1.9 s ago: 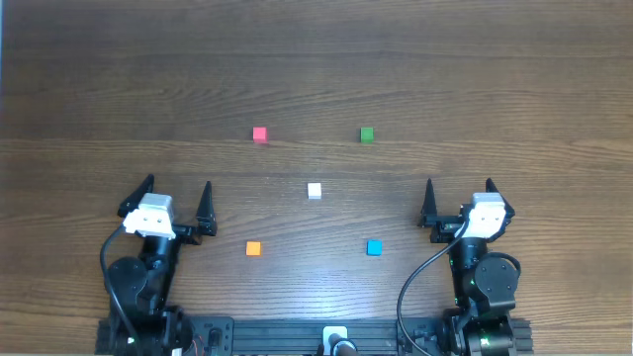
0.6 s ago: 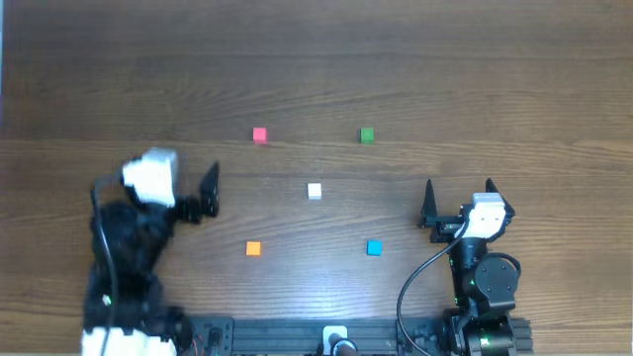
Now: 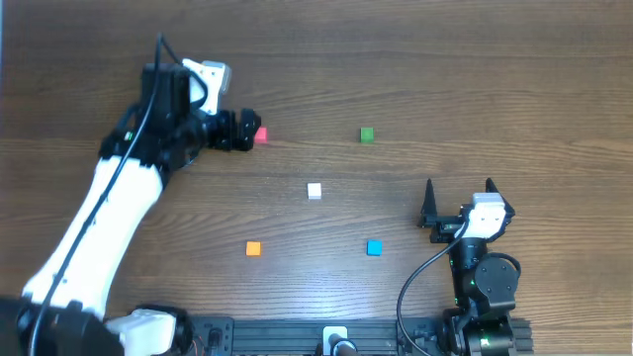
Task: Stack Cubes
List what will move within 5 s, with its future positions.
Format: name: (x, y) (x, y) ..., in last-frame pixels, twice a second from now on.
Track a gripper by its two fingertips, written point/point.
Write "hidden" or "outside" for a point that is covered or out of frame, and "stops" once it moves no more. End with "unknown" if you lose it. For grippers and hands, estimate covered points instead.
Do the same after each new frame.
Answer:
robot's left gripper: (214, 114)/(258, 121) (231, 126)/(276, 121) (239, 132)/(283, 130) (240, 134)/(282, 136) (249, 134)/(274, 135) (257, 135)/(266, 135) (256, 141)/(266, 141) (299, 147)/(310, 148) (323, 177)/(334, 177) (305, 183)/(316, 182) (312, 188)/(323, 187)

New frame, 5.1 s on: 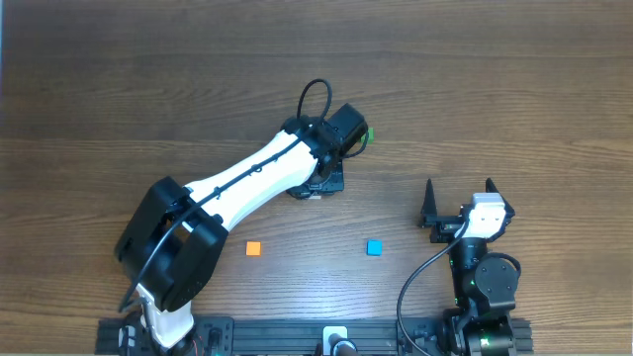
robot's left gripper: (311, 187)/(322, 186) (310, 185)/(320, 185) (311, 185)/(321, 184) (311, 185)/(322, 185) (311, 185)/(322, 185) (308, 185)/(325, 185) (285, 178)/(311, 177) (236, 252)/(267, 249) (237, 259)/(281, 255) (246, 249)/(275, 248) (247, 248)/(274, 246)

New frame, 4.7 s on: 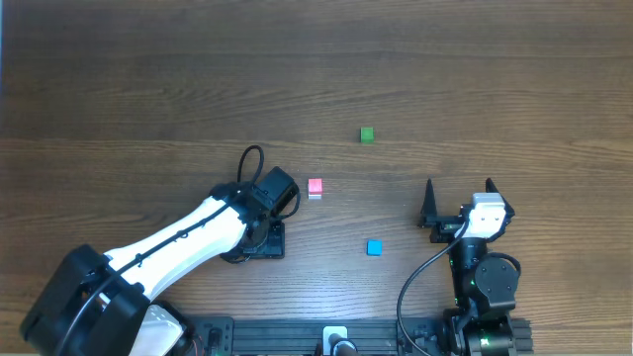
robot's left gripper: (246, 249)/(275, 248) (246, 250)/(271, 248) (251, 249)/(267, 248) (255, 248)/(265, 248) (288, 173)/(299, 172) (310, 174)/(320, 174) (313, 178)/(324, 178) stops

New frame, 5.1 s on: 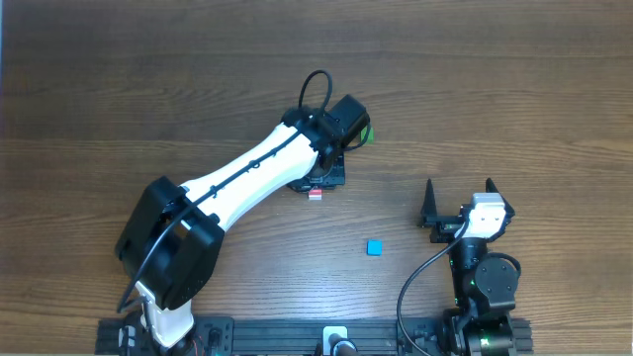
robot's left gripper: (312, 181)/(322, 181) (311, 181)/(321, 180) (310, 182)/(321, 181) (310, 182)/(320, 182) (311, 183)/(322, 182) (311, 183)/(322, 182) (310, 184)/(321, 183) (310, 184)/(321, 183) (304, 184)/(327, 183) (288, 169)/(337, 166) (183, 141)/(236, 129)

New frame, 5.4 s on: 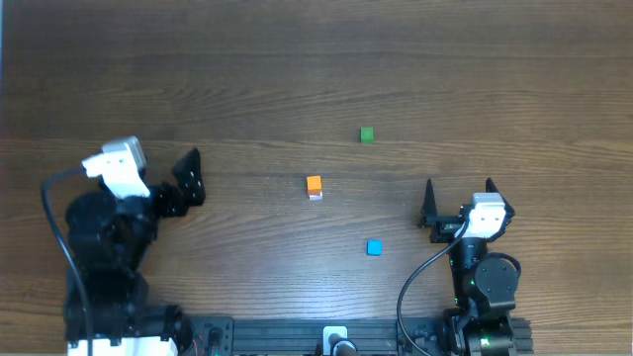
robot's left gripper: (145, 156)/(194, 149) (163, 167)/(209, 171) (179, 183)/(222, 188) (151, 185)/(197, 180) (161, 175)/(214, 186) stops
robot's right gripper: (431, 182)/(485, 181) (431, 182)/(485, 181) (431, 182)/(485, 181) (431, 182)/(485, 181) (431, 182)/(485, 181) (431, 182)/(485, 181) (440, 171)/(499, 168) (437, 82)/(508, 72) (354, 100)/(401, 95) (343, 133)/(385, 132) (355, 136)/(377, 136)

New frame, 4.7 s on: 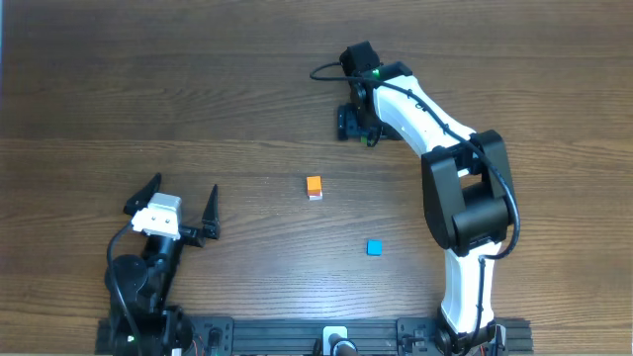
robot's right gripper: (348, 133)/(384, 133) (360, 135)/(372, 135) (362, 135)/(367, 135) (333, 145)/(341, 145) (309, 171)/(316, 170) (310, 173)/(317, 172) (309, 181)/(316, 181) stops

